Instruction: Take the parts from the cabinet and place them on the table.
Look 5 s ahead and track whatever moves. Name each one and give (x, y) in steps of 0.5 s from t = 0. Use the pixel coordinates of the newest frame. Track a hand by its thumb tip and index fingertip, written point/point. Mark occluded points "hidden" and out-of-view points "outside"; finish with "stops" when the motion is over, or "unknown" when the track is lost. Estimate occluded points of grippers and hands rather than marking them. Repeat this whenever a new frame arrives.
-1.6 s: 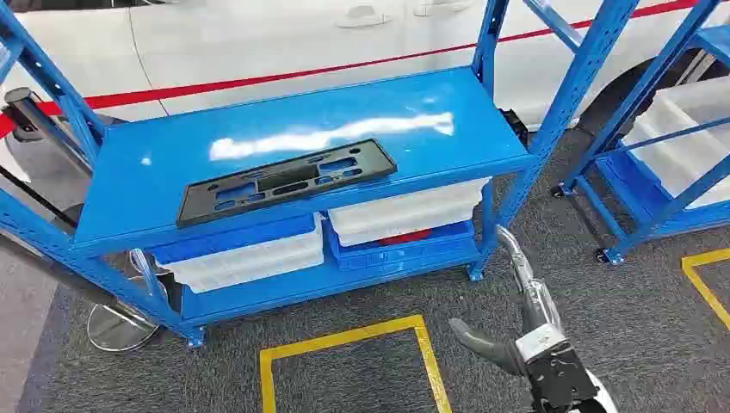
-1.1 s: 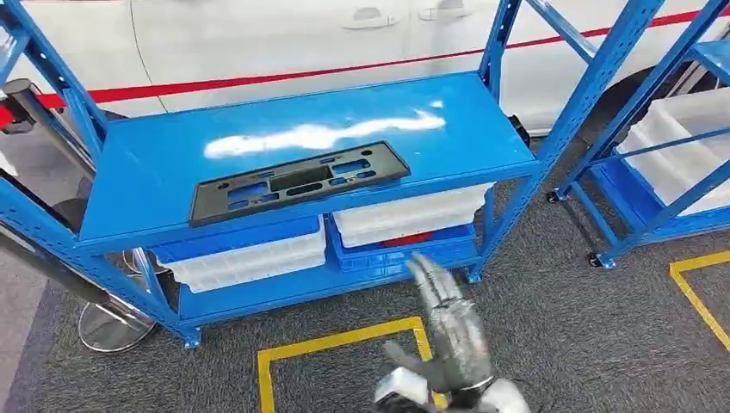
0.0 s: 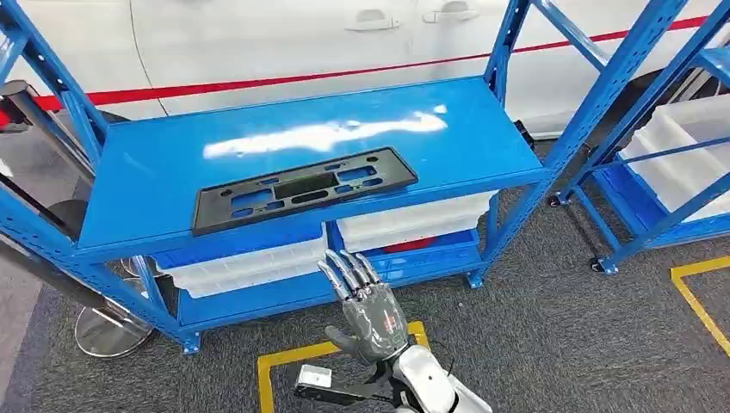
black license plate holder: (303, 189) (307, 202) (311, 214) (300, 234) (313, 247) (307, 265) (307, 279) (304, 287) (290, 291) (277, 296) (282, 299)
right robot hand: (327, 330)/(319, 264) (321, 329)/(311, 260) (315, 329)/(302, 256) (316, 330)/(302, 258) (342, 327)/(326, 260) (354, 321)/(337, 261) (350, 305)/(339, 241) (334, 302)/(330, 231) (312, 307)/(317, 233) (290, 311)/(303, 235) (291, 305)/(310, 234)

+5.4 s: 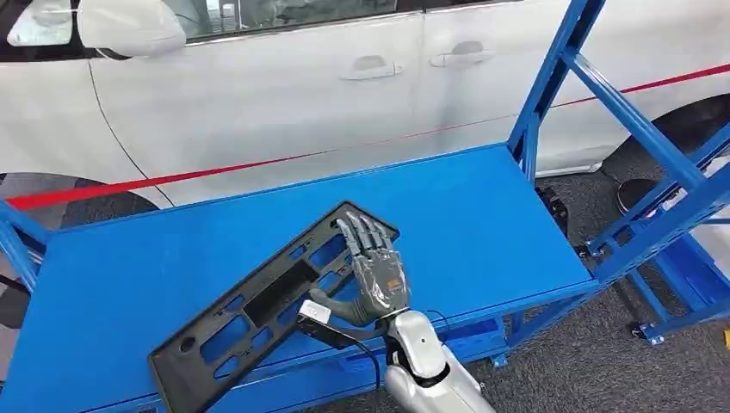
black license plate holder: (276, 301) (277, 302) (269, 305) (265, 306) (271, 304) (257, 305) (265, 304) (252, 303) (252, 296) (232, 245) (317, 99)
right robot hand: (311, 292)/(339, 221) (318, 298)/(346, 225) (334, 312)/(356, 239) (344, 325)/(358, 254) (327, 333)/(323, 266) (297, 331)/(279, 268) (284, 331)/(253, 275) (271, 327)/(241, 284) (264, 314)/(255, 288) (253, 269)/(253, 248) (323, 164)/(352, 153)

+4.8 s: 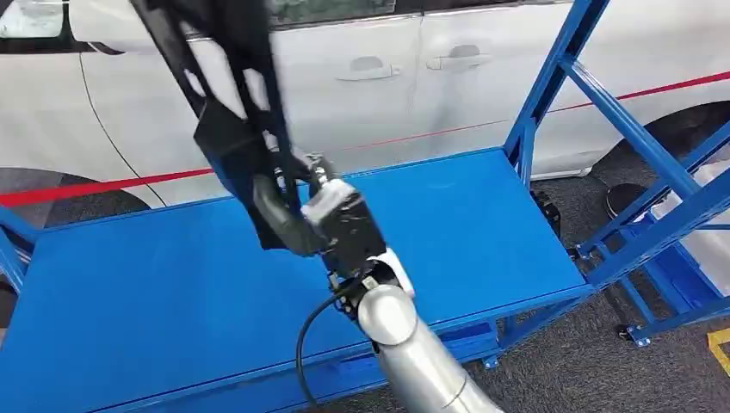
black license plate holder: (228, 108) (451, 86) (501, 143) (521, 179) (540, 211) (579, 228) (603, 242) (616, 251) (605, 246) (595, 241) (551, 238)
right robot hand: (258, 180)/(285, 162) (421, 139)/(452, 139) (464, 199)/(495, 200) (487, 235)/(517, 238) (512, 264)/(548, 268) (551, 280)/(586, 286) (576, 292)/(609, 300) (590, 300)/(623, 310) (583, 304)/(615, 314) (571, 298)/(600, 308) (529, 294)/(557, 300)

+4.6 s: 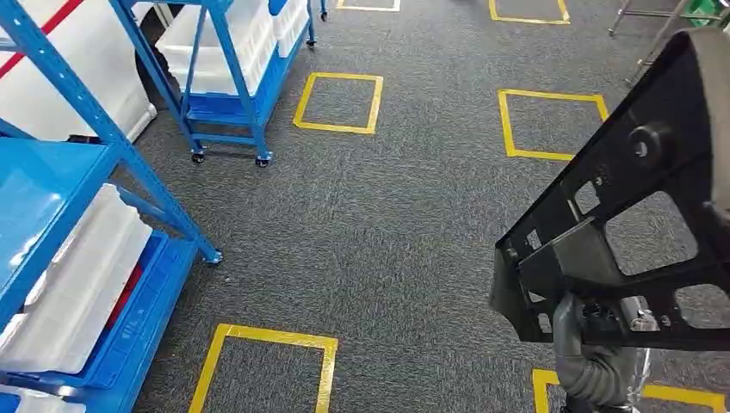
black license plate holder: (593, 240) (541, 238) (488, 236) (447, 235) (451, 241) (449, 243) (443, 232) (443, 228) (495, 238) (566, 256) (572, 247)
right robot hand: (568, 297)/(597, 307) (520, 294)/(548, 298) (471, 291)/(499, 289) (433, 290)/(461, 283) (439, 295)/(465, 288) (440, 295)/(465, 290) (434, 285)/(459, 278) (438, 281)/(463, 272) (489, 287)/(513, 281) (555, 311)/(579, 304) (561, 305)/(584, 297)

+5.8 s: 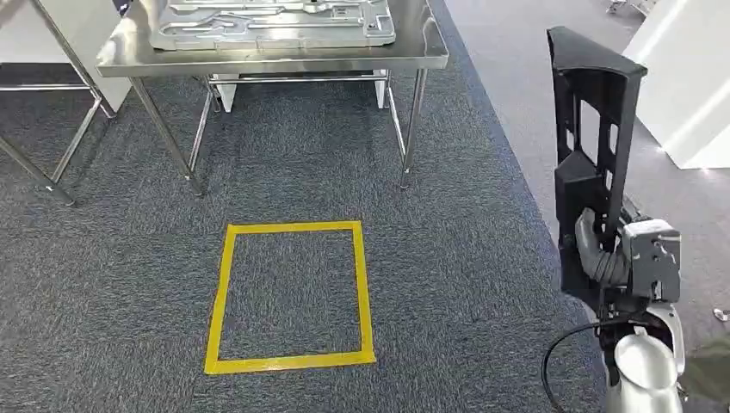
black license plate holder: (589, 169) (535, 84) (482, 31) (465, 21) (465, 32) (468, 40) (469, 45) (442, 78) (395, 127) (347, 176) (294, 222)
right robot hand: (587, 211)/(607, 206) (539, 129)/(557, 117) (492, 78)/(509, 59) (474, 65)/(494, 46) (471, 71)/(492, 56) (475, 78)/(496, 61) (478, 81)/(498, 63) (448, 108)/(465, 89) (396, 148)/(410, 128) (344, 189)/(355, 168) (285, 228)/(291, 210)

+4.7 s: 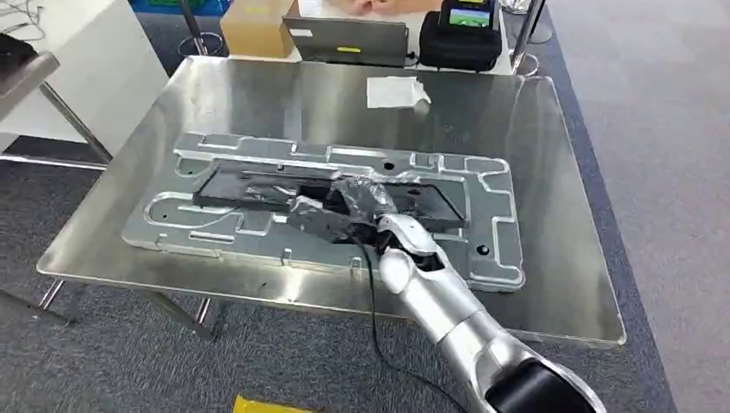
black license plate holder: (328, 196) (270, 240) (273, 239) (277, 238) (288, 236) (288, 238) (296, 232) (305, 210) (326, 181) (361, 151) (416, 129)
right robot hand: (323, 205)/(333, 184) (260, 243)/(263, 228) (253, 245)/(270, 219) (247, 246)/(276, 211) (249, 221)/(286, 175) (241, 175)/(280, 120) (219, 137)/(260, 55) (321, 141)/(359, 49) (476, 197)/(511, 120) (533, 236)/(567, 172) (531, 244)/(563, 192)

